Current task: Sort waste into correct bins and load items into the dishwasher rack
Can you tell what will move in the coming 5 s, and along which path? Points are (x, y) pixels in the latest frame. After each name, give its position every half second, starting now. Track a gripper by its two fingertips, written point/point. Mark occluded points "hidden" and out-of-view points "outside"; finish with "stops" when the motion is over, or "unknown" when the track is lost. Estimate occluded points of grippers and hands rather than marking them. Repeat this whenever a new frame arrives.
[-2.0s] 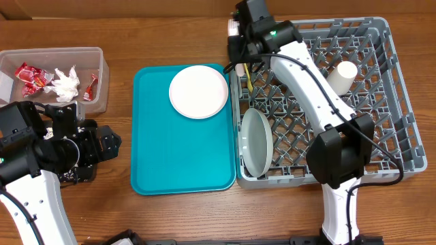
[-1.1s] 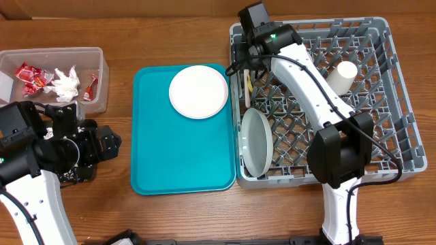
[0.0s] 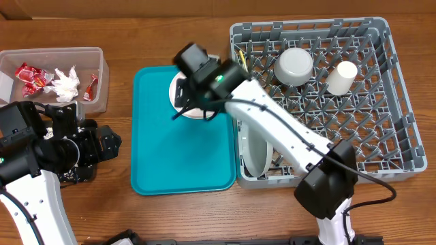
pale pink plate: (198, 92) (198, 92) (198, 92) (198, 92) (198, 92) (195, 93) (179, 103) (175, 104) (207, 56) (264, 59) (326, 92)
robot's right gripper: (184, 98)/(215, 102) (197, 92)/(223, 103) (190, 107)/(215, 117) (190, 112)/(211, 121) (191, 112)/(211, 122) (192, 117)/(212, 126) (199, 123)/(203, 124) (203, 116)/(203, 116) (237, 69)/(237, 69) (314, 51)/(314, 51) (367, 117)/(367, 117)

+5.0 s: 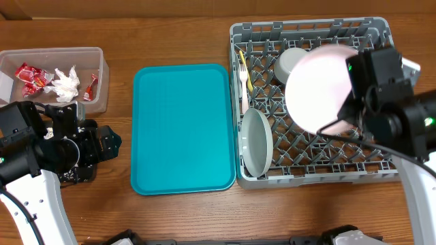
pale pink plate: (326, 89) (322, 135) (318, 134) (314, 136) (313, 137) (314, 137) (314, 136) (312, 138) (306, 142) (299, 133) (299, 133)
robot's right gripper: (367, 113)/(367, 113) (360, 150)/(360, 150) (353, 148)/(353, 148) (348, 148)/(348, 148) (336, 145)/(351, 150) (327, 106)/(370, 125) (395, 126)/(395, 126) (351, 125)/(351, 125) (332, 122)/(332, 122) (327, 117)/(328, 117) (352, 137)/(388, 160)

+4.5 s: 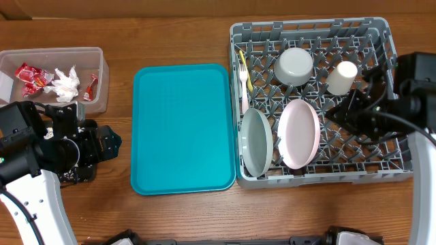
robot's left gripper: (85, 150)/(119, 139) (85, 150)/(119, 139) (85, 150)/(119, 139) (85, 150)/(119, 139) (85, 150)/(119, 140) (86, 151)/(120, 140) (86, 151)/(120, 140) (86, 151)/(120, 140) (86, 151)/(120, 140) (77, 156)/(113, 145) (107, 136)/(147, 143)
robot's right gripper: (327, 116)/(329, 117) (355, 139)/(392, 163) (370, 181)/(407, 203) (371, 180)/(408, 203) (357, 159)/(393, 170) (329, 138)/(363, 140) (316, 135)/(351, 133) (311, 139)/(347, 136) stops

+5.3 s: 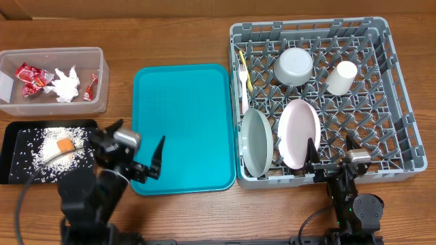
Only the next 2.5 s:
robot's left gripper: (121, 121)/(161, 136) (130, 135)/(168, 146) (130, 142)/(165, 149) stops

